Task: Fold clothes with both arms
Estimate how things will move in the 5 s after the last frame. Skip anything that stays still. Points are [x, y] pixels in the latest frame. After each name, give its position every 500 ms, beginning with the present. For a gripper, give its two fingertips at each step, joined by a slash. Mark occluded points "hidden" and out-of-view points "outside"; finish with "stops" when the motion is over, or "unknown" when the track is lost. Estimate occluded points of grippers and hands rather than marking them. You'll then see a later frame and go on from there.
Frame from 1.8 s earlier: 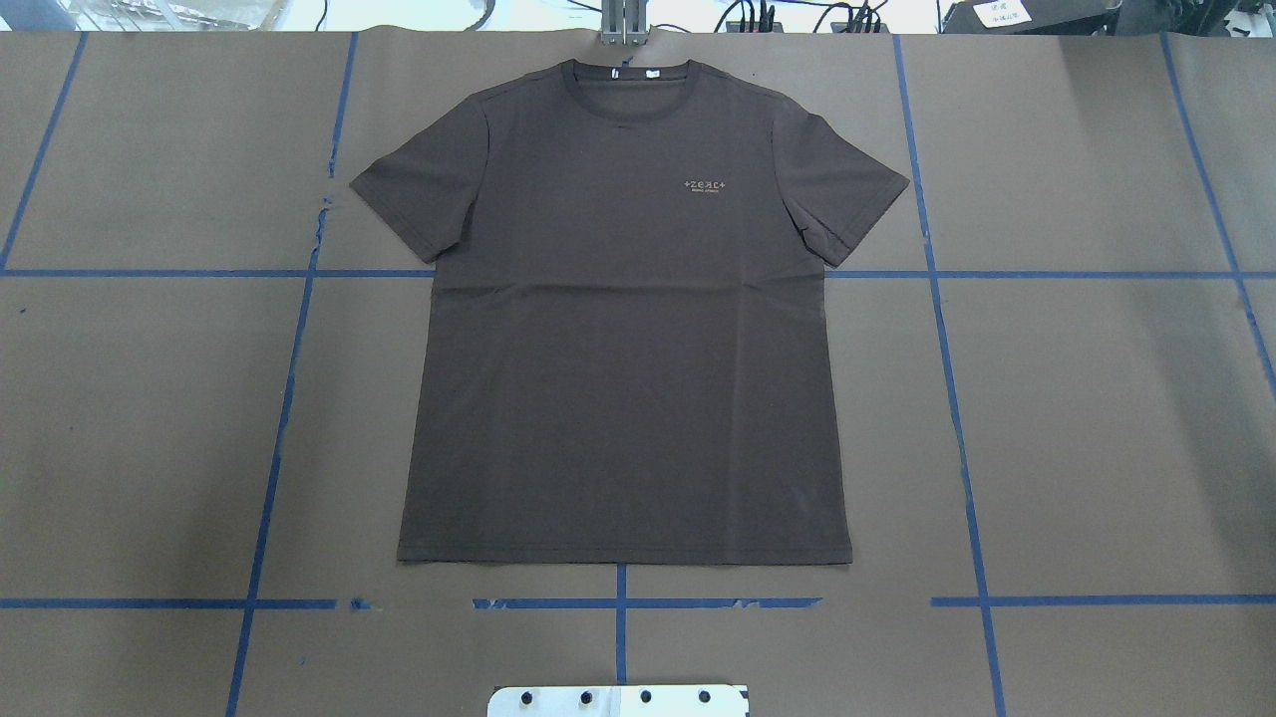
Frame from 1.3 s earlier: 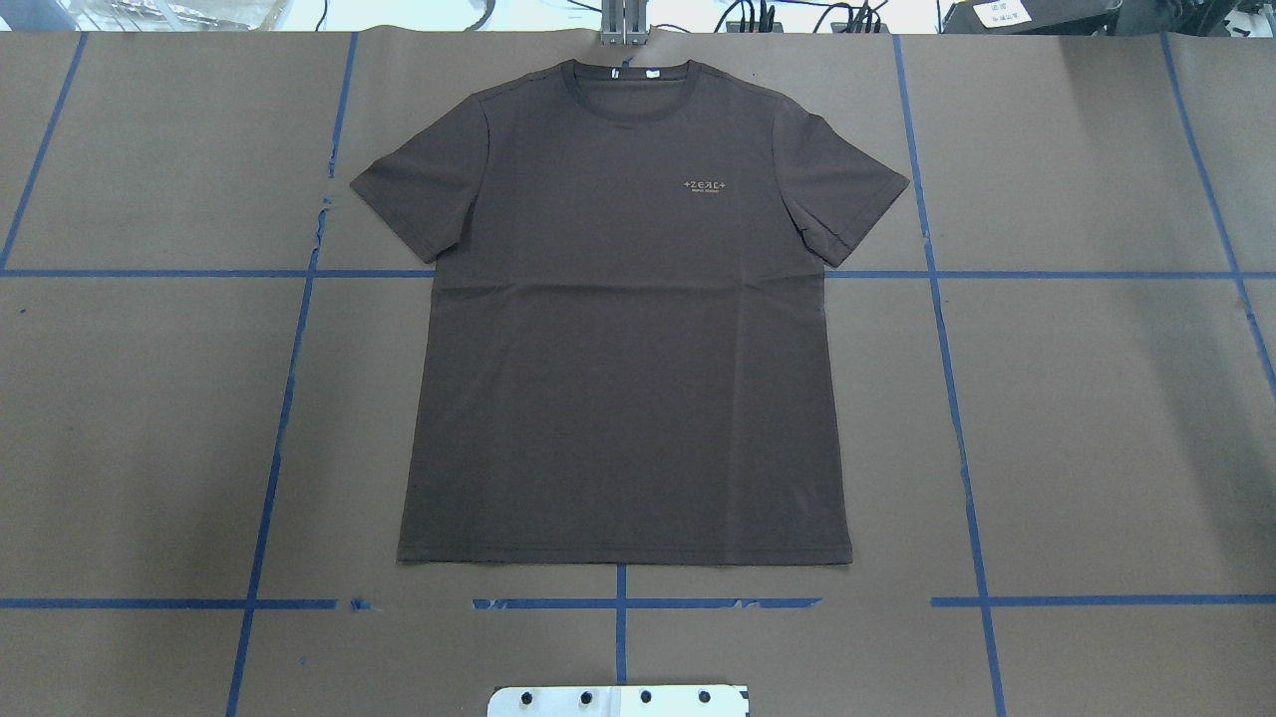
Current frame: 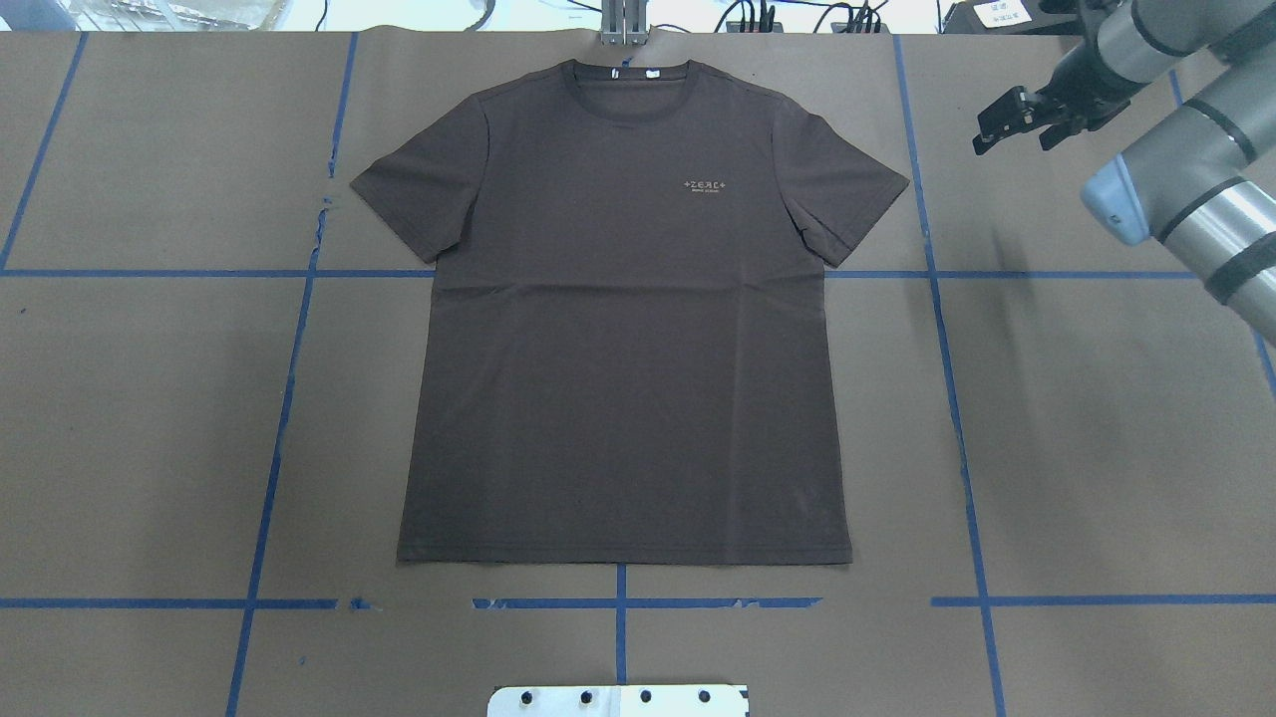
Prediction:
robot's left gripper: outside outside outside outside outside outside outside outside outside outside [157, 97]/[228, 110]
robot's right gripper: [979, 151]/[1041, 146] [919, 160]/[983, 155] [870, 163]/[930, 155] [868, 179]/[928, 171] [869, 188]/[916, 182] [877, 182]/[889, 181] [846, 145]/[847, 145] [754, 126]/[755, 126] [703, 149]/[705, 149] [680, 157]/[729, 153] [762, 157]/[830, 155]

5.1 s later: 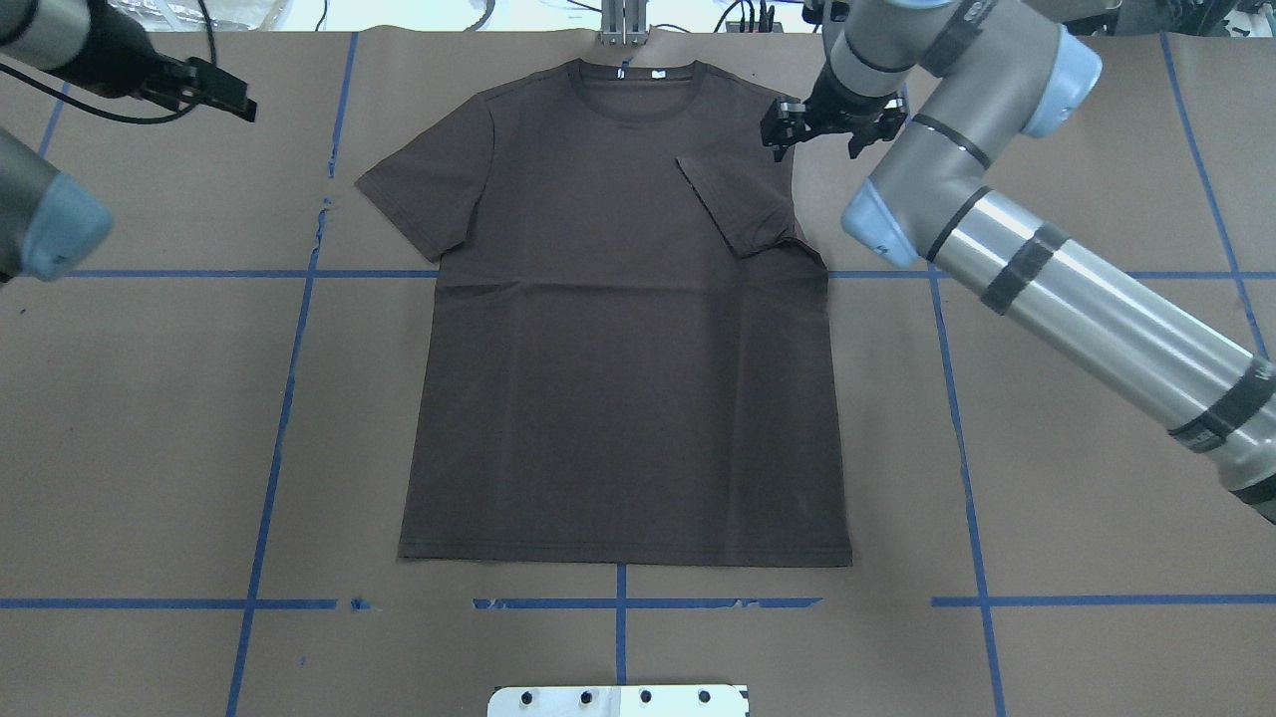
robot's left gripper: [189, 106]/[259, 117] [316, 155]/[382, 154] [325, 163]/[389, 161] [335, 172]/[398, 170] [342, 174]/[389, 172] [362, 172]/[383, 171] [376, 166]/[377, 166] [419, 149]/[421, 149] [531, 140]/[532, 140] [562, 167]/[564, 167] [560, 176]/[600, 167]
robot's right gripper: [784, 156]/[853, 153] [895, 148]/[965, 142] [908, 162]/[978, 155] [894, 179]/[964, 172] [888, 181]/[958, 174] [887, 180]/[957, 173] [887, 182]/[958, 175] [889, 182]/[959, 175] [890, 181]/[960, 175] [896, 188]/[966, 181] [895, 192]/[966, 187]

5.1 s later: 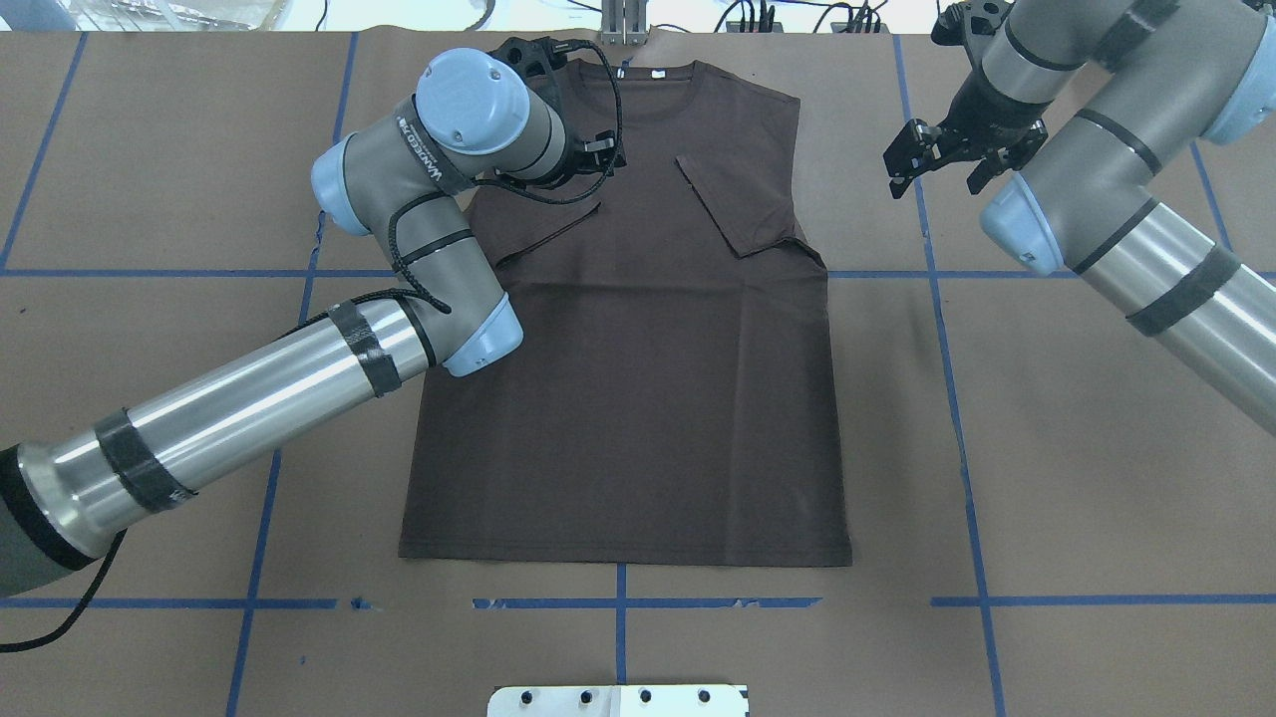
robot's left gripper: [554, 183]/[604, 172] [480, 221]/[551, 210] [423, 242]/[500, 236] [418, 243]/[498, 237] [417, 242]/[497, 237] [413, 244]/[493, 238] [413, 244]/[492, 238] [411, 245]/[490, 239] [409, 246]/[488, 240] [389, 321]/[466, 306] [395, 504]/[469, 475]
robot's right gripper: [896, 198]/[967, 194] [911, 277]/[982, 281] [900, 398]/[973, 402] [841, 492]/[915, 494] [808, 546]/[882, 544] [787, 549]/[863, 548] [800, 548]/[876, 547] [814, 550]/[860, 550] [830, 550]/[833, 550] [823, 546]/[826, 546] [821, 536]/[824, 536]

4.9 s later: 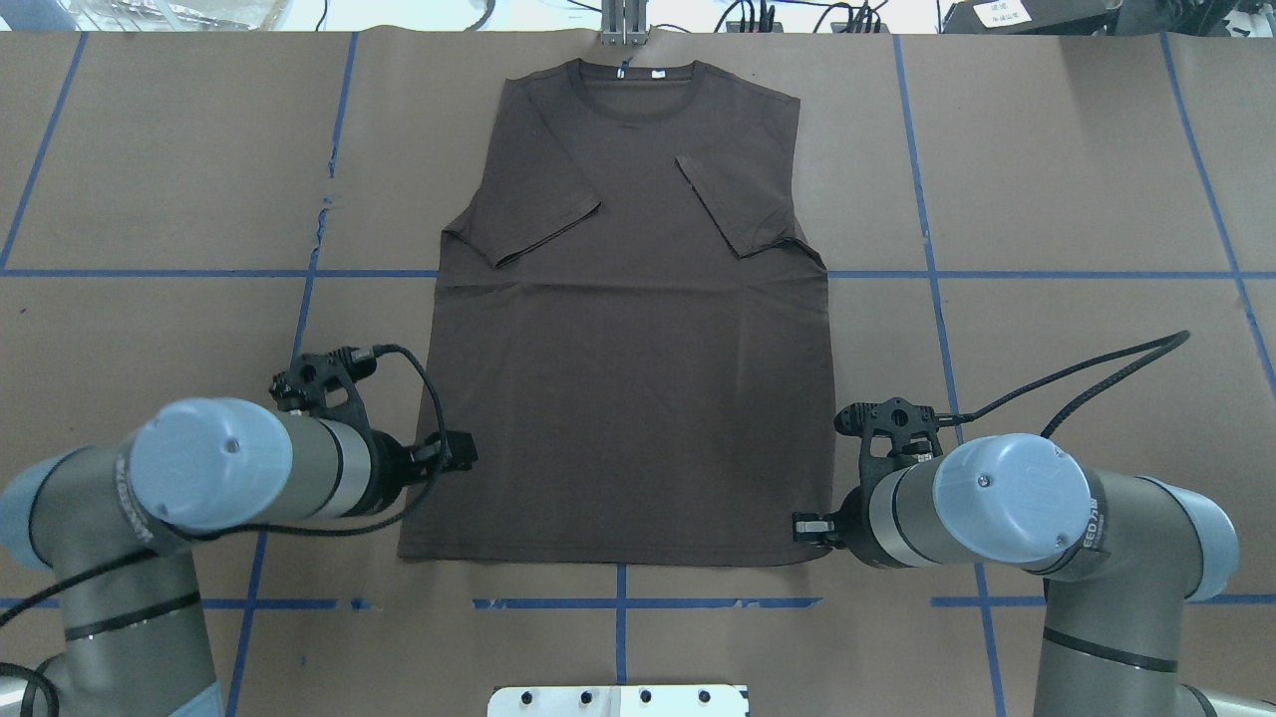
dark brown t-shirt: [628, 325] [628, 325] [628, 325] [628, 325] [628, 325] [628, 325] [628, 330] [634, 378] [640, 426] [644, 455] [639, 373]
robot's left gripper: [391, 485]/[465, 457] [395, 543]/[464, 514] [376, 544]/[445, 517] [372, 559]/[439, 533] [385, 556]/[432, 538] [406, 550]/[421, 544] [419, 546]/[420, 546] [403, 619]/[405, 619] outside [405, 650]/[407, 650] [405, 451]/[406, 450]
robot's right gripper: [821, 537]/[824, 537] [819, 528]/[822, 528] [818, 525]/[821, 525] [821, 524]/[824, 524] [822, 522]/[825, 523] [823, 521]/[826, 521] [827, 524]/[830, 524] [867, 591]/[870, 591] [904, 695]/[907, 695] [869, 576]/[872, 576] [841, 375]/[844, 376]

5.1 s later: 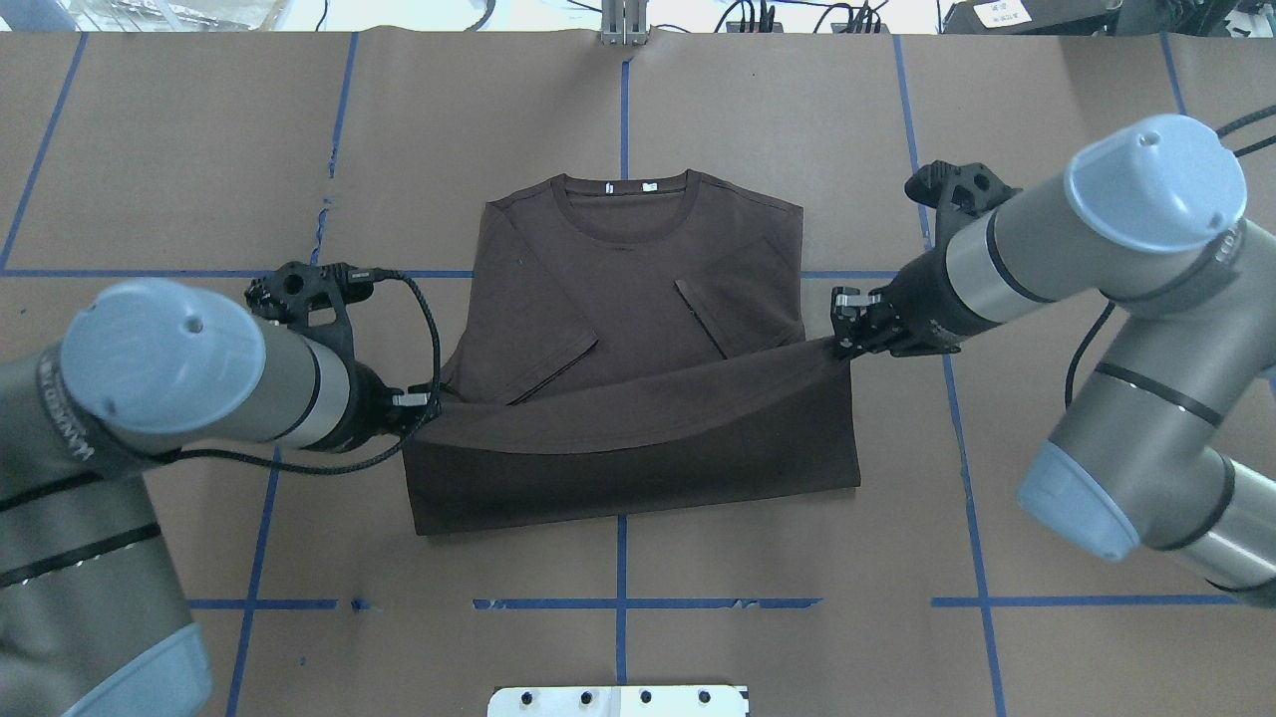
dark brown t-shirt: [638, 361] [638, 331] [638, 320] [638, 315] stops
robot's left gripper: [406, 428]/[408, 427] [411, 307]/[412, 307] [428, 257]/[429, 257] [450, 235]/[451, 235] [434, 207]/[436, 207] [440, 199]/[441, 199] [446, 197]/[448, 196] [421, 201]/[473, 188] [416, 199]/[485, 181] stops
robot's right gripper: [838, 354]/[841, 355] [852, 270]/[855, 271] [841, 224]/[843, 225] [819, 196]/[821, 197] [819, 194]/[822, 195] [823, 189]/[825, 190] [819, 190]/[822, 191] [805, 186]/[844, 201] [798, 241]/[865, 262] [799, 334]/[867, 348] [804, 364]/[855, 374]

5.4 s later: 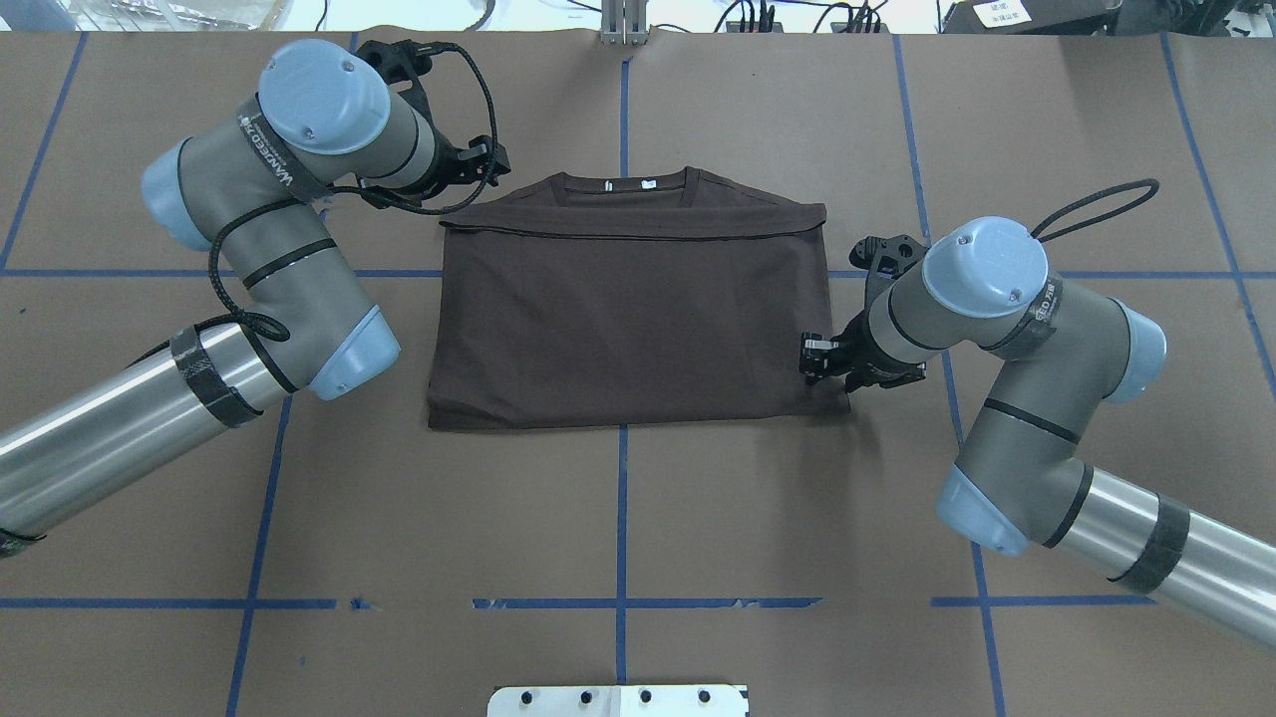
dark brown t-shirt: [636, 307] [636, 307] [636, 307] [636, 307] [665, 336] [730, 425] [751, 471] [762, 500] stops
robot's left gripper: [422, 199]/[492, 180] [423, 197]/[493, 179] [423, 197]/[493, 178] [423, 197]/[493, 178] [424, 196]/[494, 177] [425, 195]/[496, 175] [427, 197]/[499, 177] [464, 351]/[534, 322] [512, 509]/[571, 473] [519, 503]/[560, 477] [531, 465]/[532, 464]
robot's right gripper: [811, 378]/[846, 385] [818, 384]/[849, 389] [814, 386]/[863, 394] [820, 398]/[843, 401] [838, 422]/[840, 422] [899, 595]/[902, 595] outside [845, 605]/[929, 621] [843, 464]/[921, 492] [843, 438]/[921, 469] [845, 437]/[922, 468]

